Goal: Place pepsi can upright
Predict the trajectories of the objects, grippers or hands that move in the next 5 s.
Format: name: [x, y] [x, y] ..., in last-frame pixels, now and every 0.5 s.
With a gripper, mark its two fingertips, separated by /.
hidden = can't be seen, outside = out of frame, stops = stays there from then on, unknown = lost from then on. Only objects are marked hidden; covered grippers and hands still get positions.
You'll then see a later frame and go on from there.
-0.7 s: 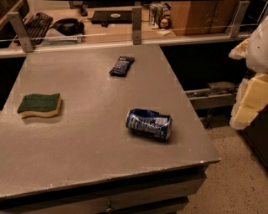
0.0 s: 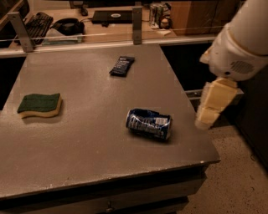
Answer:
blue pepsi can: [149, 124] [149, 124] [149, 124] [149, 121] [147, 107] [143, 91] [138, 79] [132, 79] [130, 85] [129, 92] [131, 99]
robot gripper with yellow fingers: [202, 126]/[202, 60] [165, 133]/[172, 75] [141, 140]/[150, 92] [138, 133]/[145, 105] [134, 117]/[141, 97] [130, 99]/[136, 79] [126, 85]/[131, 65] [123, 85]/[128, 62] [123, 91]/[128, 66] [123, 98]/[128, 73] [125, 105]/[130, 81]

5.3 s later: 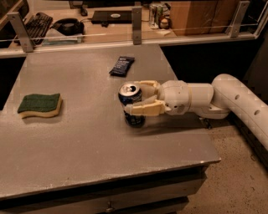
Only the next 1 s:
robot gripper with yellow fingers: [126, 109]/[131, 86] [139, 119]/[140, 85] [159, 130]/[151, 78]

